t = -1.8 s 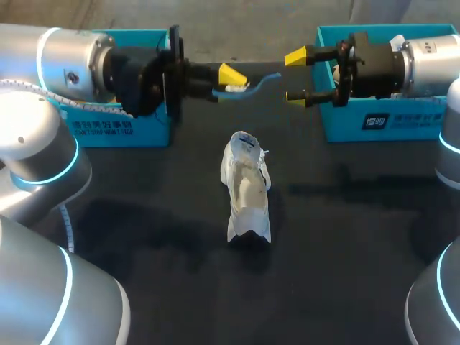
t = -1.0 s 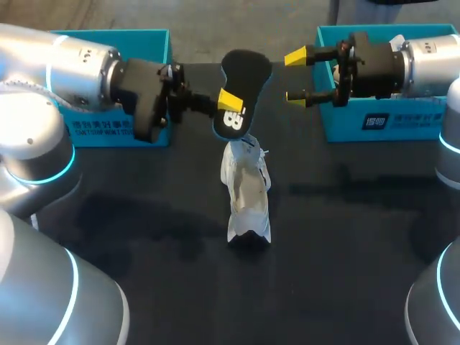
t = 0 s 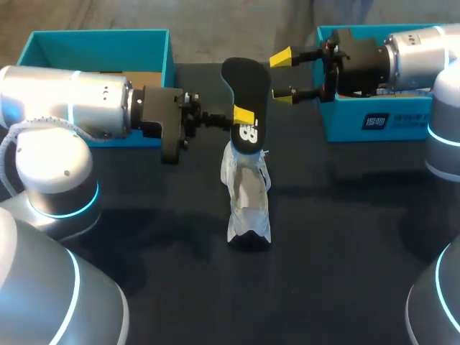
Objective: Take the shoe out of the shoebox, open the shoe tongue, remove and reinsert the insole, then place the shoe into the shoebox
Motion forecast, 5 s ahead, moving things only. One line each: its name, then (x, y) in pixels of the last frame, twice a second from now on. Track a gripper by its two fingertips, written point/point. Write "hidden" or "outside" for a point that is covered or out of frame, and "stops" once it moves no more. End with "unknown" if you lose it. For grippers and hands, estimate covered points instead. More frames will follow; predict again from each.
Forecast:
black and blue insole: (247, 103) (252, 99) (254, 96) (256, 93) (258, 100) (258, 106) (254, 111) (250, 117) (246, 117) stops
robot's left gripper: (253, 119)/(253, 120) (260, 113)/(260, 114) (263, 113)/(262, 114) (264, 111)/(263, 115) (252, 103)/(241, 124) (237, 89)/(217, 114) (237, 69)/(208, 97) (242, 63)/(203, 85) (254, 54)/(208, 68) (267, 54)/(219, 60) (269, 50)/(221, 56)
robot's right gripper: (270, 65)/(272, 92) (265, 73)/(266, 89) (260, 80)/(261, 87) (261, 84)/(261, 85) (263, 92)/(264, 94) (262, 98)/(262, 100) (260, 103)/(260, 105) (253, 109)/(253, 110) (251, 107)/(251, 109) (248, 107)/(249, 108) (248, 105)/(248, 107)

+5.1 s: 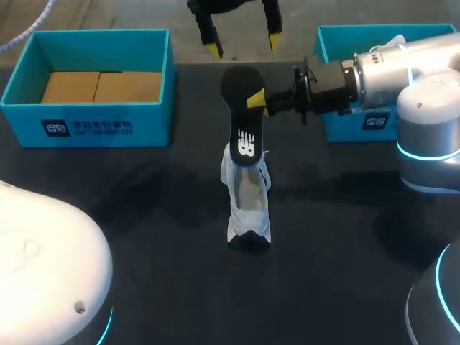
black and blue insole: (244, 114) (248, 113) (254, 111) (253, 110) (250, 110) (247, 110) (245, 109) (243, 109) (243, 111) (242, 120) (240, 127)
robot's left gripper: (271, 48)/(223, 56) (264, 51)/(222, 67) (246, 58)/(214, 83) (235, 64)/(216, 95) (231, 74)/(224, 105) (235, 82)/(235, 100) (240, 86)/(241, 99) (241, 88)/(242, 95) (241, 91)/(241, 93) (242, 100)/(242, 102) (237, 110)/(237, 113)
robot's right gripper: (248, 105)/(248, 107) (252, 104)/(253, 105) (259, 100)/(259, 102) (259, 100)/(260, 102) (258, 98)/(258, 99) (251, 100)/(251, 102) (247, 103)/(247, 104) (246, 102)/(246, 103) (246, 101)/(246, 103) (254, 93)/(259, 118) (270, 93)/(278, 126)

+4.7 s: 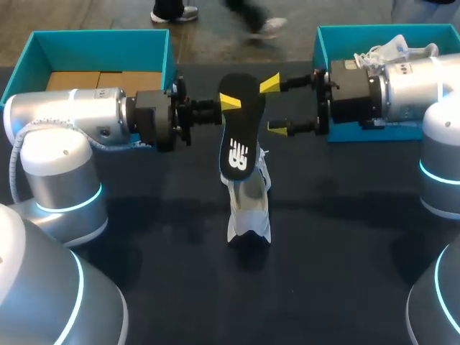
black and blue insole: (241, 125) (239, 129) (238, 132) (238, 132) (236, 135) (229, 138) (227, 147) (230, 151) (231, 151) (229, 152) (226, 156)
robot's left gripper: (240, 106)/(240, 108) (237, 111)/(237, 113) (237, 111)/(237, 113) (237, 111)/(237, 113) (237, 113)/(237, 116) (231, 121)/(231, 124) (230, 134)/(230, 137) (235, 137)/(235, 140) (235, 137)/(235, 140) (235, 137)/(235, 140) (230, 145)/(231, 147)
robot's right gripper: (260, 91)/(267, 124) (274, 94)/(281, 127) (274, 94)/(281, 128) (274, 94)/(281, 128) (275, 95)/(282, 128) (281, 106)/(291, 141) (283, 128)/(296, 161) (282, 139)/(295, 171) (282, 139)/(295, 171) (282, 139)/(295, 171) (278, 152)/(297, 174)

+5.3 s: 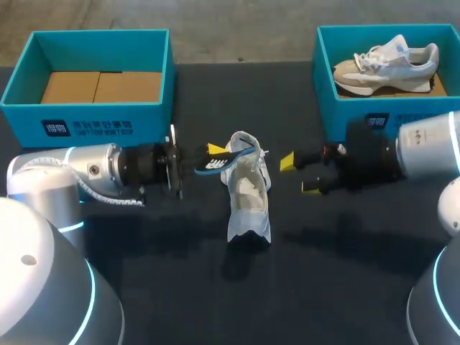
black and blue insole: (224, 161) (222, 161) (221, 166) (220, 171) (218, 175) (221, 179) (225, 180) (225, 181) (225, 184) (226, 184) (231, 183)
robot's left gripper: (229, 153)/(229, 156) (227, 155)/(227, 158) (226, 155)/(226, 158) (222, 167)/(223, 170) (222, 173)/(223, 175) (225, 177)/(226, 179) (229, 178)/(229, 181) (228, 178)/(228, 181) (228, 182)/(228, 184) (229, 181)/(229, 183) (234, 178)/(234, 181)
robot's right gripper: (282, 169)/(301, 187) (281, 184)/(303, 202) (283, 185)/(306, 202) (275, 196)/(301, 202) (278, 200)/(302, 204) (281, 203)/(302, 203) (272, 208)/(294, 206) stops

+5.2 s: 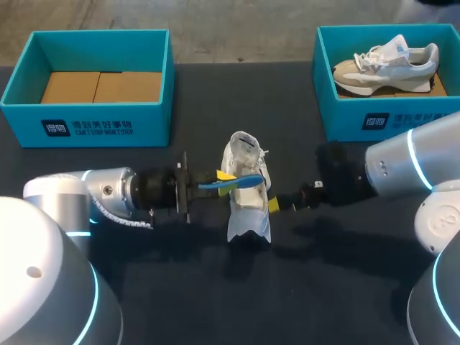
black and blue insole: (233, 183) (236, 185) (238, 187) (239, 190) (243, 190) (246, 192) (246, 198) (246, 195) (247, 192) stops
robot's left gripper: (236, 180)/(237, 182) (240, 181)/(241, 183) (243, 183)/(243, 185) (241, 185)/(241, 188) (245, 185)/(245, 188) (247, 188)/(247, 190) (246, 180)/(248, 194) (243, 187)/(243, 193) (244, 189)/(244, 192) (248, 186)/(248, 188) (246, 178)/(247, 196)
robot's right gripper: (270, 208)/(293, 206) (277, 213)/(299, 210) stops

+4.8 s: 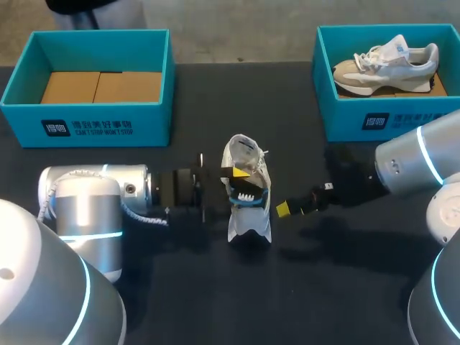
robot's left gripper: (249, 178)/(250, 192) (243, 187)/(244, 195) (244, 190)/(244, 192) (246, 190)/(246, 192) (246, 185)/(246, 197) (246, 192)/(246, 194) (249, 189)/(249, 193) (246, 190)/(246, 197) (247, 193)/(247, 195) (252, 180)/(250, 196) (248, 196)/(247, 198)

